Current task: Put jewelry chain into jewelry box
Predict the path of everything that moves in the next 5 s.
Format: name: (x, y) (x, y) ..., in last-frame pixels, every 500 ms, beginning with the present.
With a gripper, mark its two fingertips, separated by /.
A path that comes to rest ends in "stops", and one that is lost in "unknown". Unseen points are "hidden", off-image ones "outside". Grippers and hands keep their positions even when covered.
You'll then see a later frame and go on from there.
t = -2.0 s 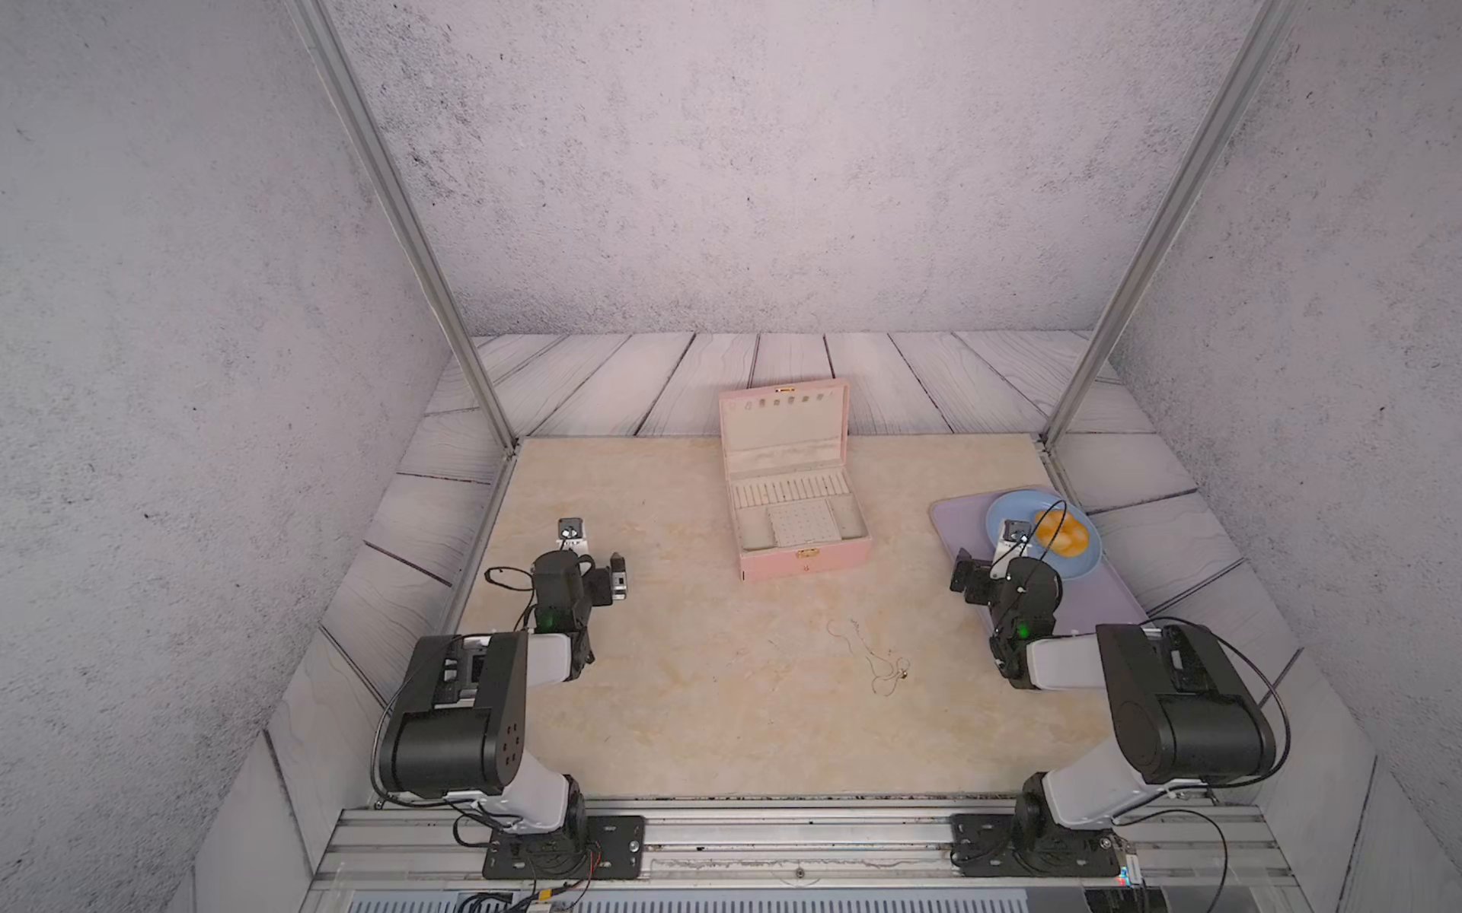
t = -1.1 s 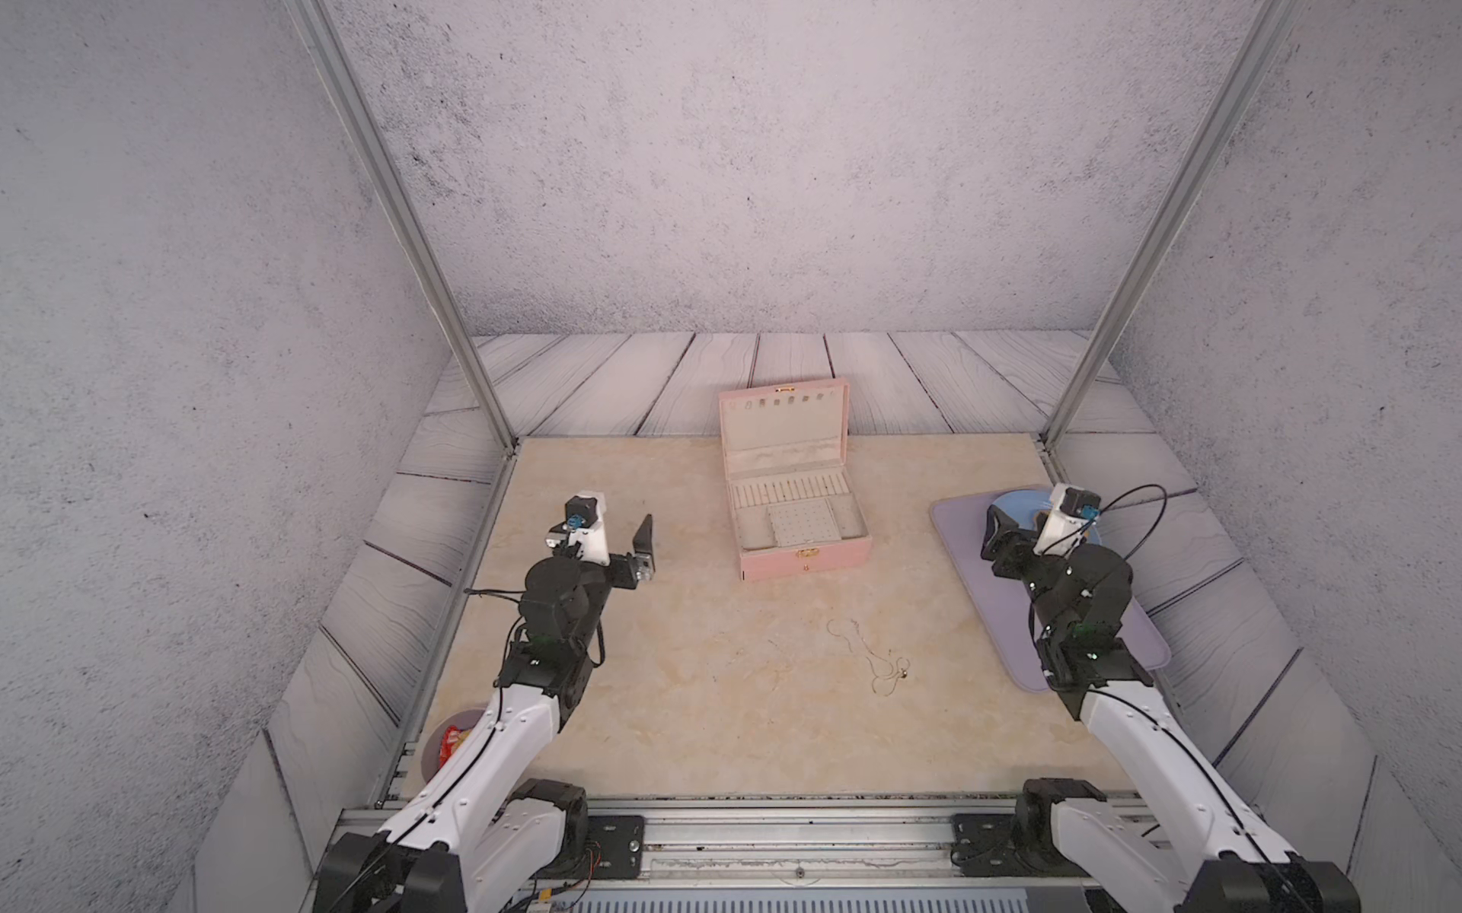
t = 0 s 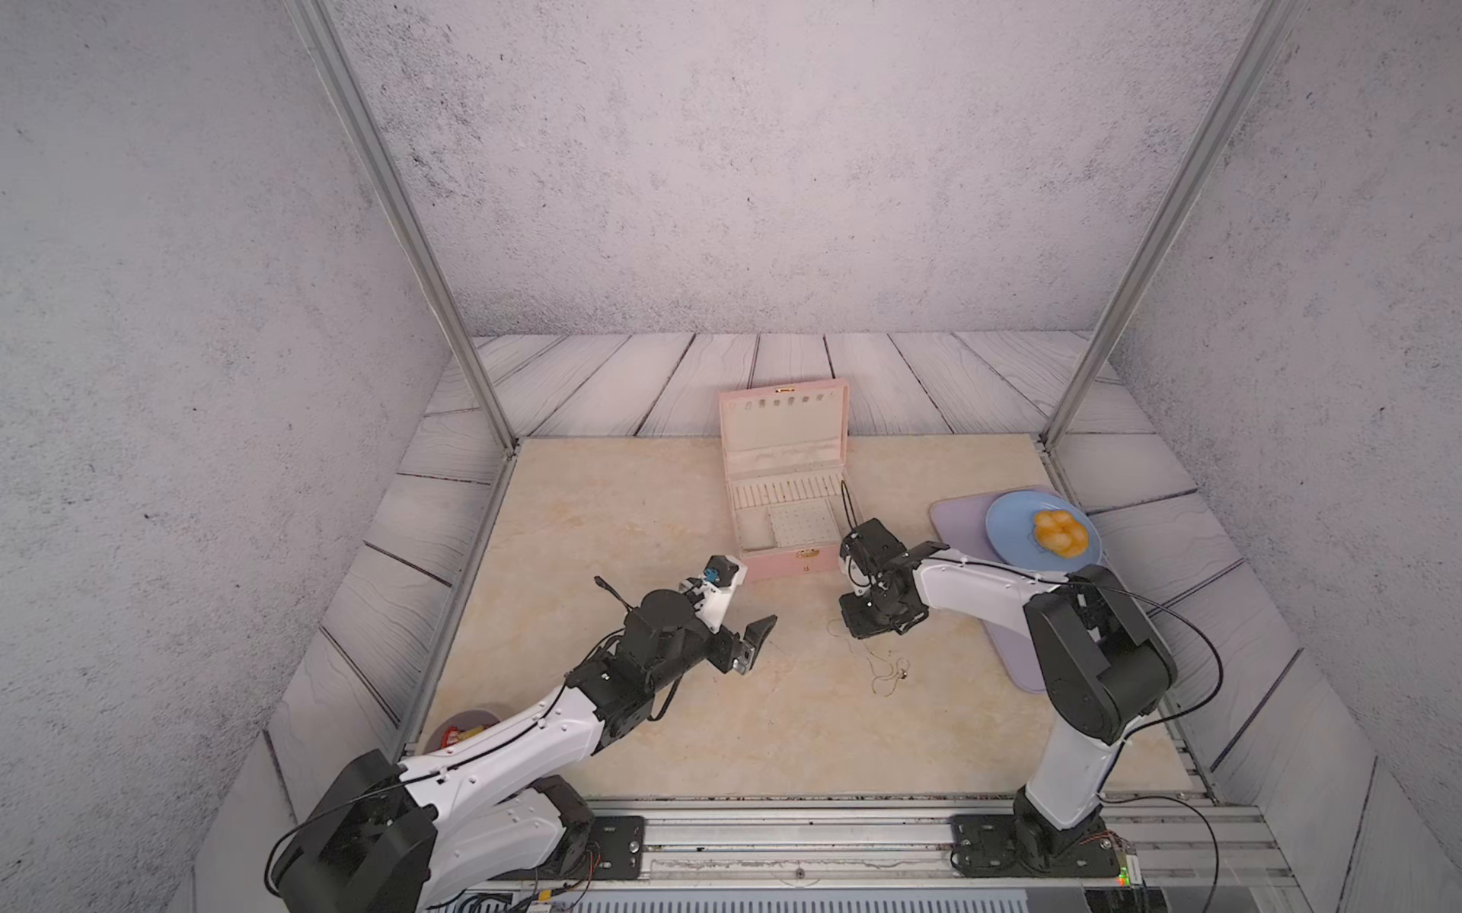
robot's left gripper: (729, 586)/(774, 619) (730, 587)/(775, 621) (764, 580)/(804, 617) (764, 578)/(804, 614) (761, 579)/(802, 616) (762, 580)/(802, 616) (771, 589)/(809, 624) (799, 580)/(833, 615) (831, 576)/(856, 604) (848, 586)/(855, 594) (843, 575)/(844, 576)
robot's right gripper: (851, 628)/(864, 624) (852, 622)/(852, 622) (858, 601)/(858, 601) (857, 637)/(870, 632) (853, 627)/(859, 625) (848, 622)/(848, 622) (845, 613)/(845, 613) (847, 593)/(847, 593) (848, 585)/(848, 585) (846, 586)/(846, 586) (843, 602)/(860, 592)

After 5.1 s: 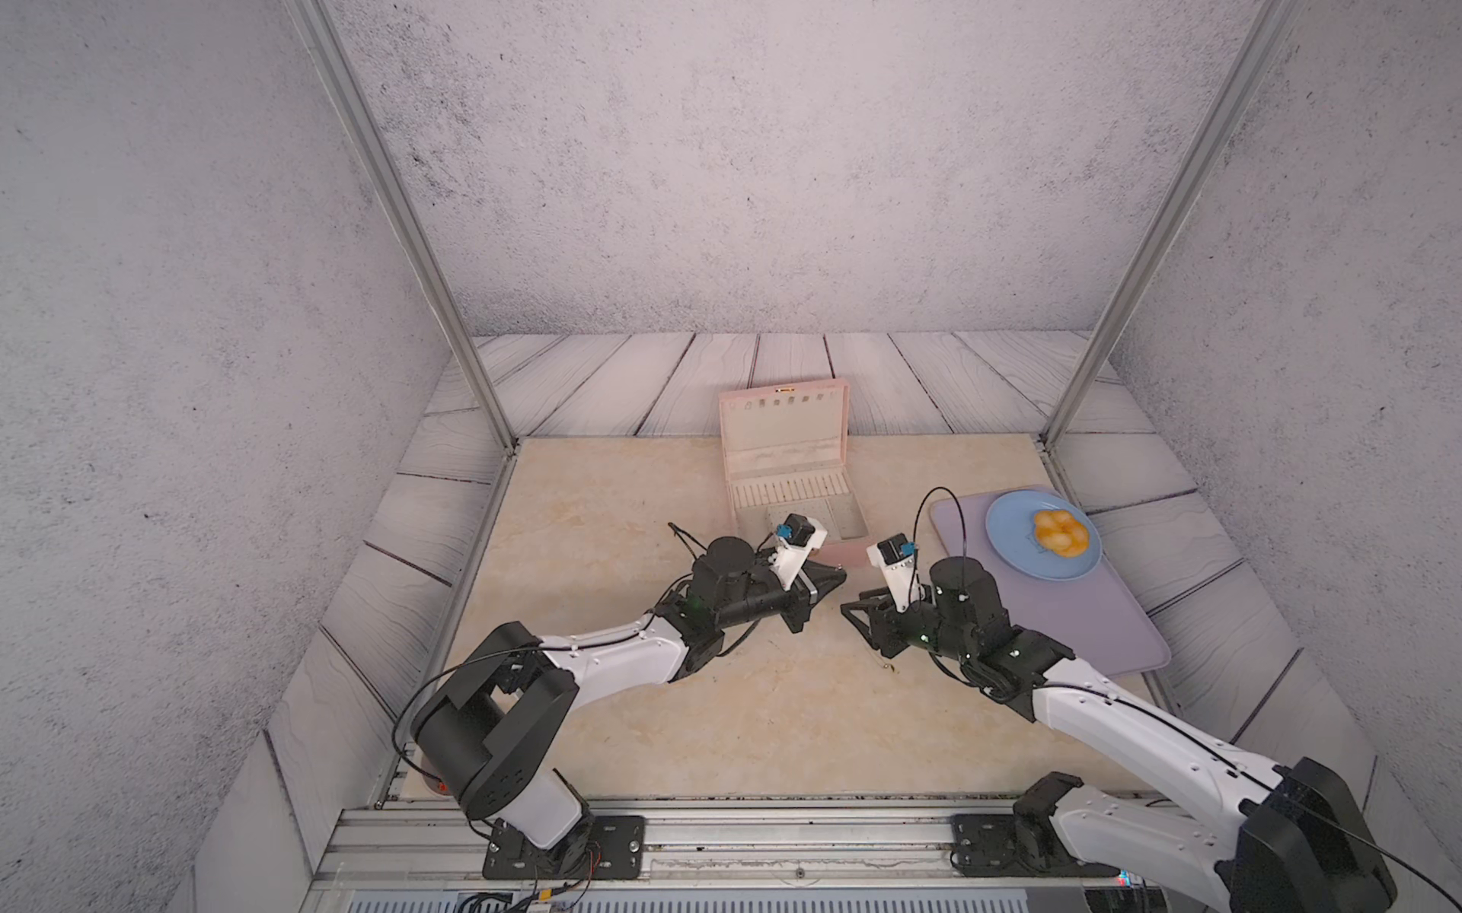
thin jewelry chain: (866, 632) (861, 632) (855, 628) (854, 625) (854, 621) (854, 620) (855, 618) (856, 621) (846, 636) (832, 648) (836, 648)
robot's left gripper: (843, 574)/(844, 576) (848, 584)/(849, 585) (817, 565)/(852, 607) (832, 608)/(856, 641) (849, 622)/(862, 641) (851, 634)/(860, 647) (853, 642)/(855, 645) (839, 635)/(841, 638) (832, 620)/(835, 622) stops
robot's right gripper: (841, 609)/(859, 599) (830, 597)/(838, 590) (840, 589)/(840, 589) (853, 588)/(853, 588) (856, 582)/(856, 582) (859, 580)/(859, 580) (860, 580)/(860, 580) (876, 576)/(876, 576) (855, 629)/(873, 628) (847, 641)/(870, 626) (826, 637)/(838, 619)

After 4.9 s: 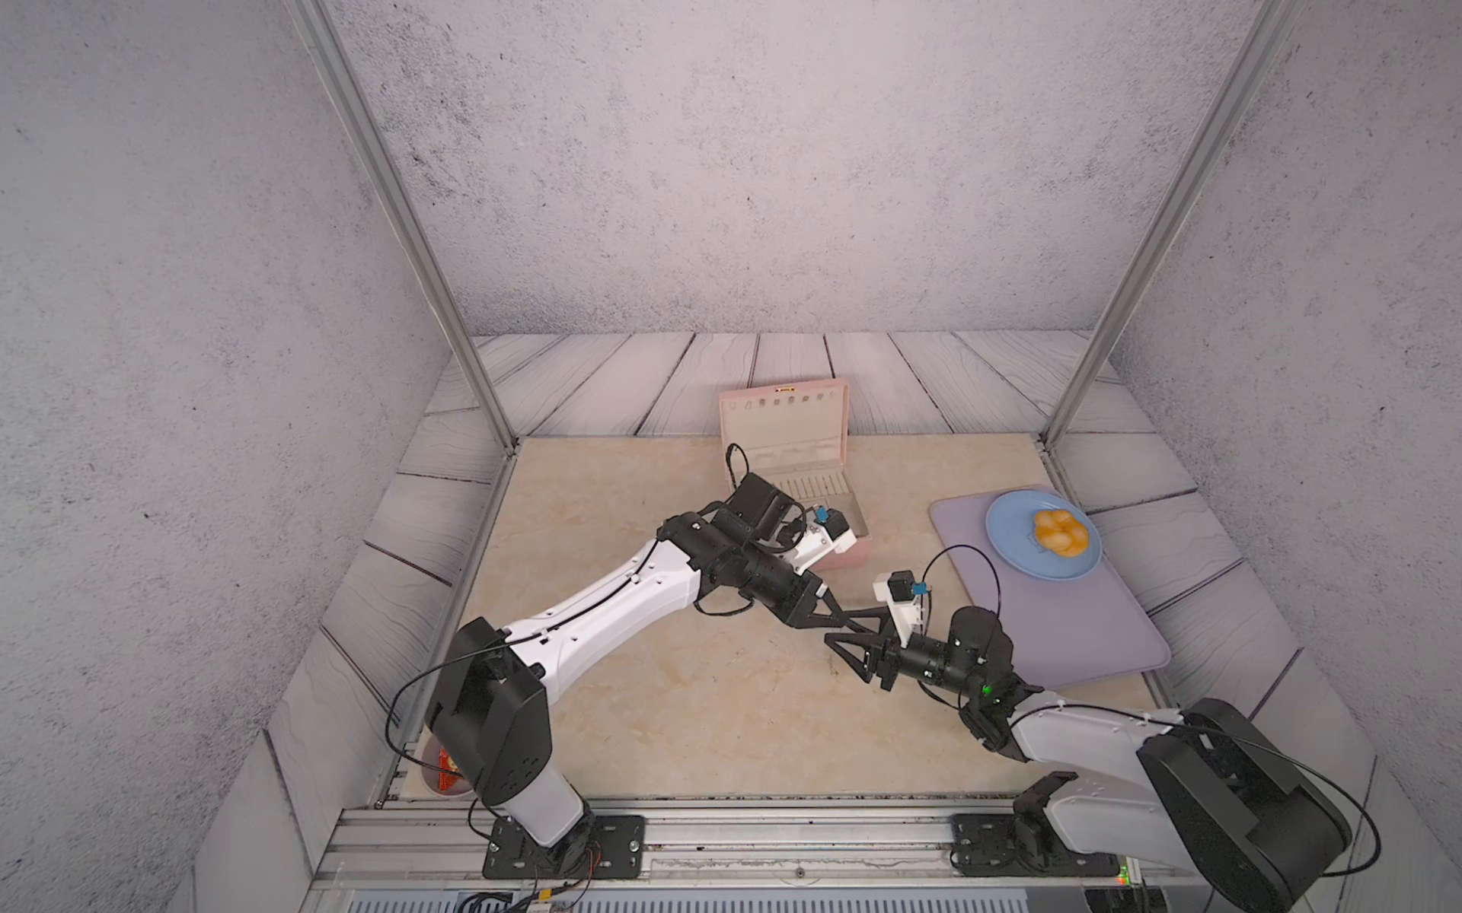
thin jewelry chain: (836, 648) (836, 644) (843, 632) (854, 624) (862, 623) (878, 621) (881, 609) (880, 604) (880, 603) (876, 610) (871, 614)
pink jewelry box: (793, 486) (793, 486) (793, 486) (793, 486) (793, 486) (793, 486) (793, 486) (793, 486) (791, 490) (781, 551) (779, 572)
robot's left gripper: (842, 621)/(844, 623) (847, 620)/(849, 622) (839, 628)/(841, 630) (845, 629)/(847, 631) (845, 633)/(854, 640) (821, 613)/(847, 631) (722, 535)/(760, 538) (716, 530)/(752, 528) (729, 538)/(740, 538) (704, 596)/(711, 596) (683, 594)/(718, 602)
robot's right gripper: (827, 638)/(840, 619) (828, 626)/(834, 617) (848, 601)/(848, 601) (869, 581)/(869, 581) (875, 586)/(875, 586) (888, 587)/(888, 587) (895, 583)/(895, 583) (901, 572)/(901, 572) (900, 570)/(900, 570) (884, 581)/(884, 581) (874, 592)/(874, 592)

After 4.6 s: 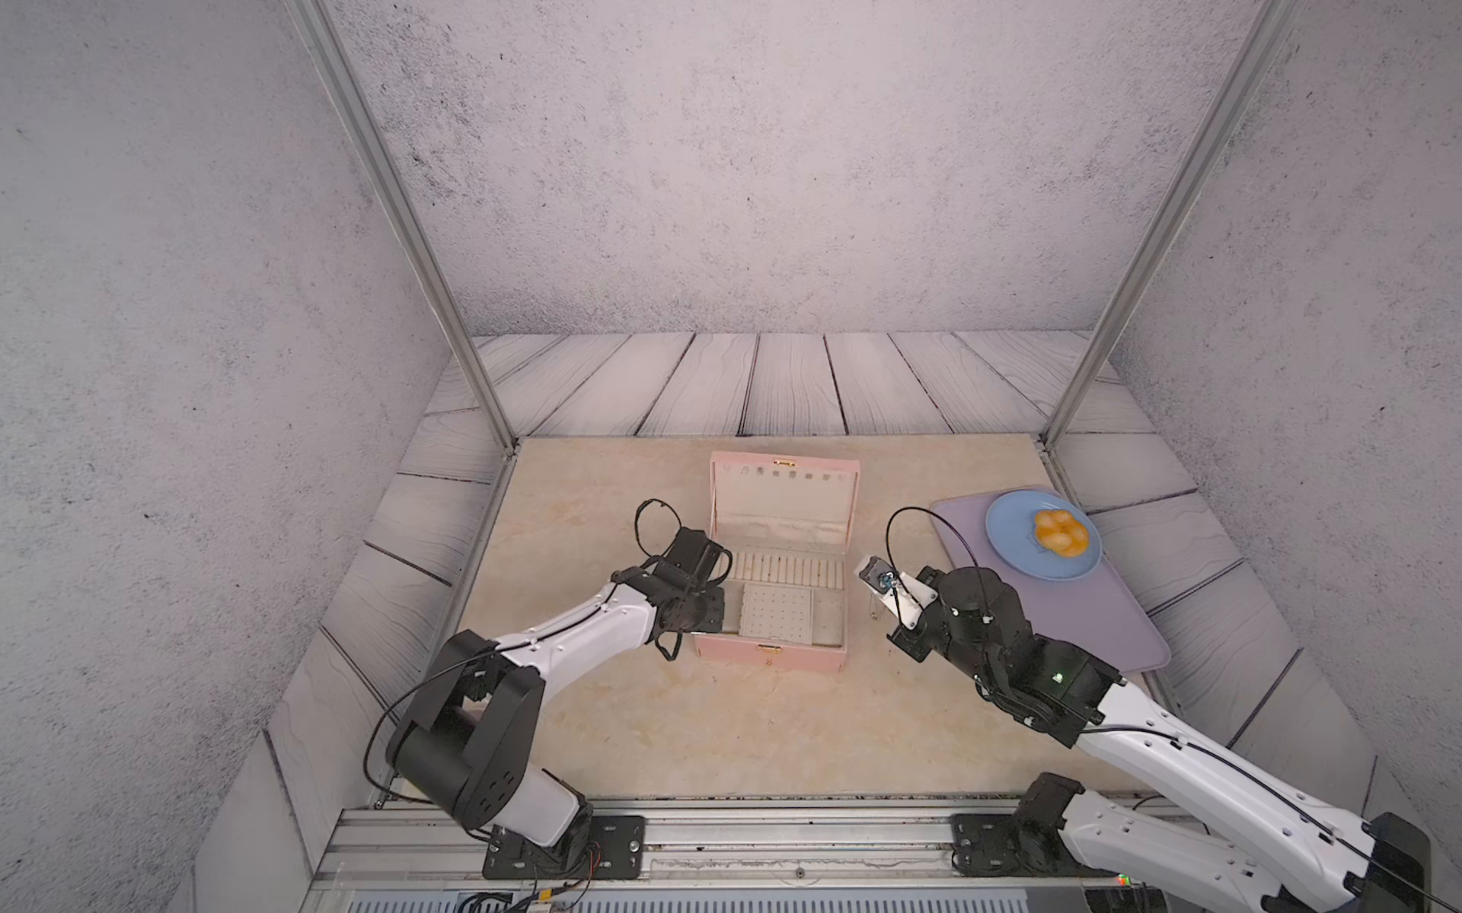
thin jewelry chain: (875, 612) (870, 614) (866, 617) (863, 619) (863, 619) (863, 619) (863, 619) (860, 617) (843, 607) (823, 595) (817, 587)
robot's left gripper: (701, 614)/(708, 614) (694, 570)/(727, 583) (781, 516)/(800, 552) (811, 494)/(821, 524) (806, 490)/(816, 516) (809, 488)/(818, 512) (814, 496)/(817, 508) (811, 503)/(814, 516) (786, 508)/(808, 541) (799, 554)/(824, 587) (810, 546)/(831, 572)
robot's right gripper: (881, 583)/(881, 583) (872, 592)/(872, 592) (863, 594)/(863, 594) (864, 592)/(864, 592) (866, 591)/(866, 591) (866, 591)/(866, 591) (866, 593)/(866, 593) (865, 594)/(865, 594) (844, 567)/(844, 567) (825, 542)/(825, 542) (825, 543)/(825, 543)

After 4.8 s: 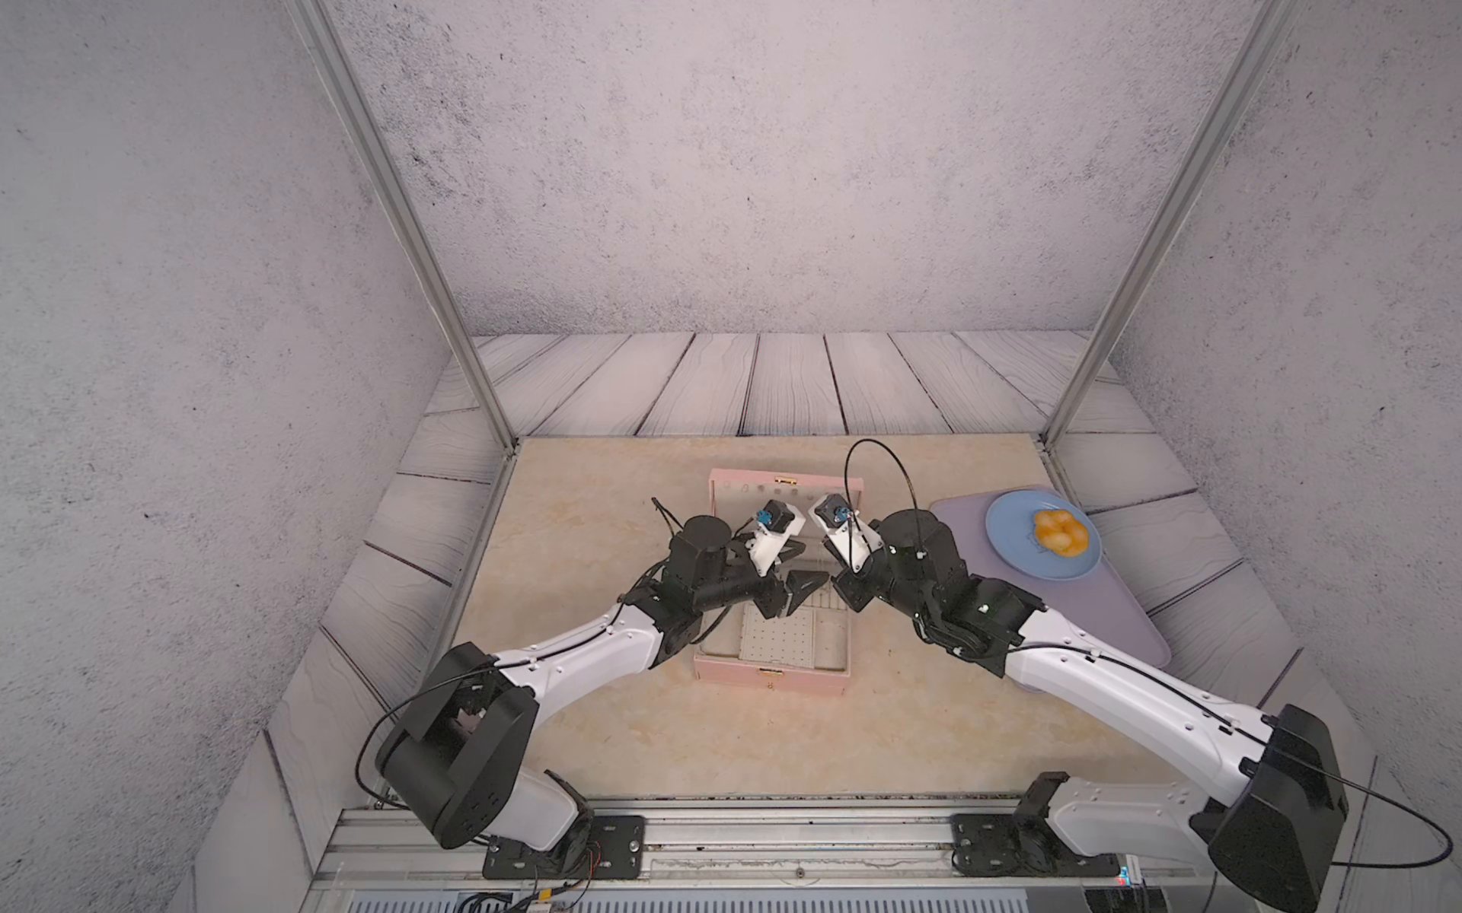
thin jewelry chain: (820, 593) (813, 577) (805, 561) (802, 546) (807, 541) stops
robot's left gripper: (804, 548)/(827, 576) (817, 554)/(826, 565) (798, 540)/(800, 541) (792, 509)/(794, 510) (800, 513)/(801, 513) (800, 512)/(802, 512) (799, 514)/(801, 515) (799, 516)/(800, 516) (799, 516)/(800, 516) (805, 521)/(806, 521) (813, 506)/(814, 506)
robot's right gripper: (825, 542)/(825, 542) (823, 540)/(823, 540) (810, 530)/(810, 530) (810, 512)/(810, 512) (816, 507)/(816, 507) (812, 503)/(812, 503) (813, 503)/(813, 503) (812, 505)/(817, 505) (810, 504)/(817, 503) (820, 508)/(829, 507) (824, 516)/(835, 514)

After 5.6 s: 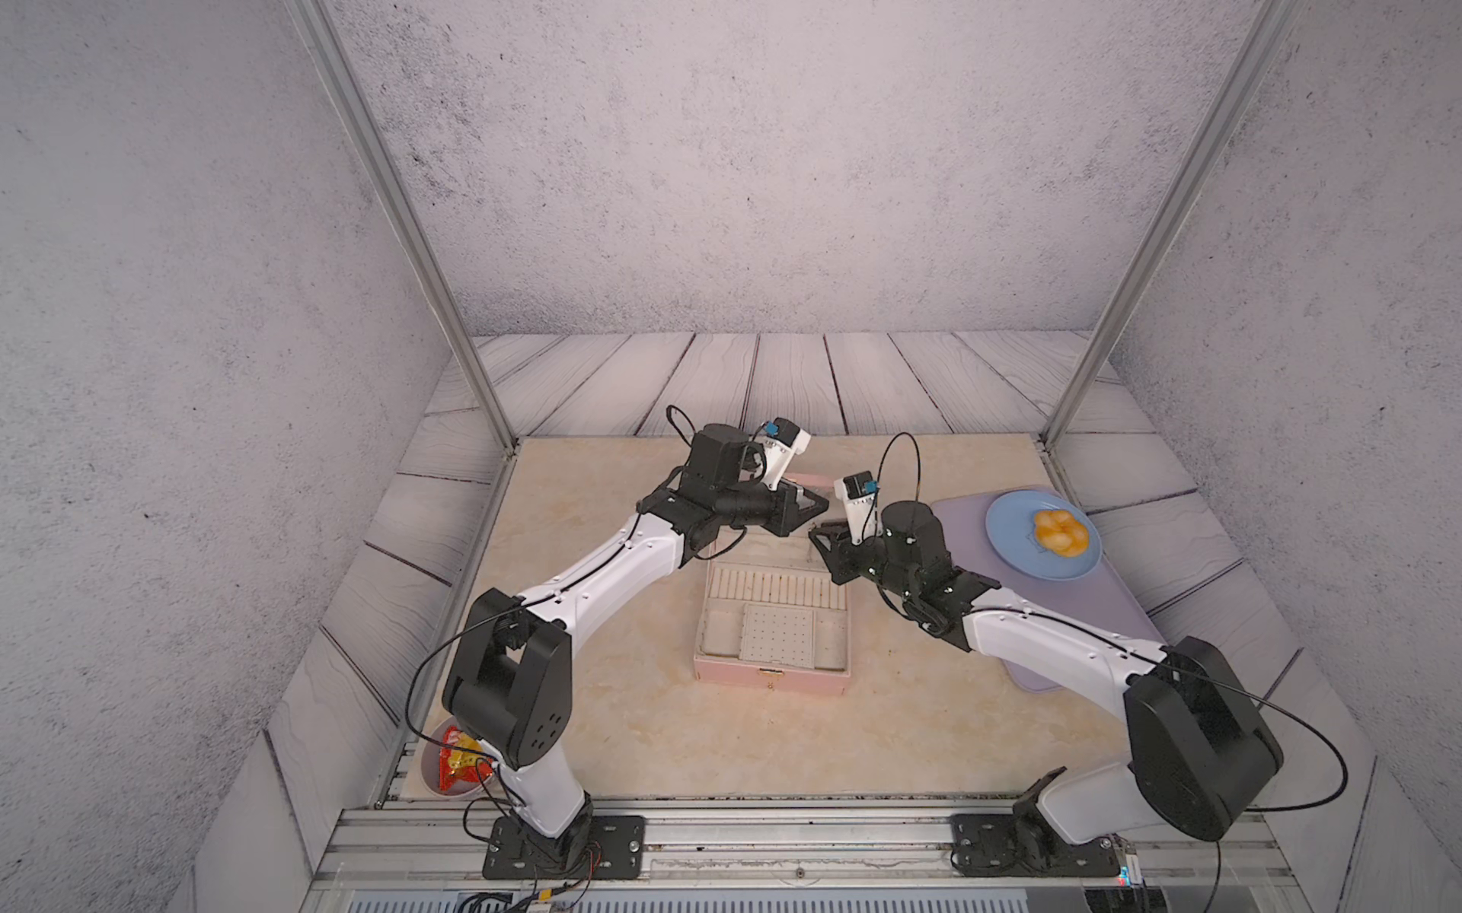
robot's left gripper: (825, 504)/(826, 504) (829, 509)/(831, 510) (797, 502)/(799, 502) (797, 496)/(798, 496) (798, 501)/(799, 501) (798, 507)/(800, 507) (800, 510)/(802, 511) (803, 513)/(805, 513) (792, 519)/(800, 520) (786, 514)/(794, 517) (786, 509)/(794, 512)

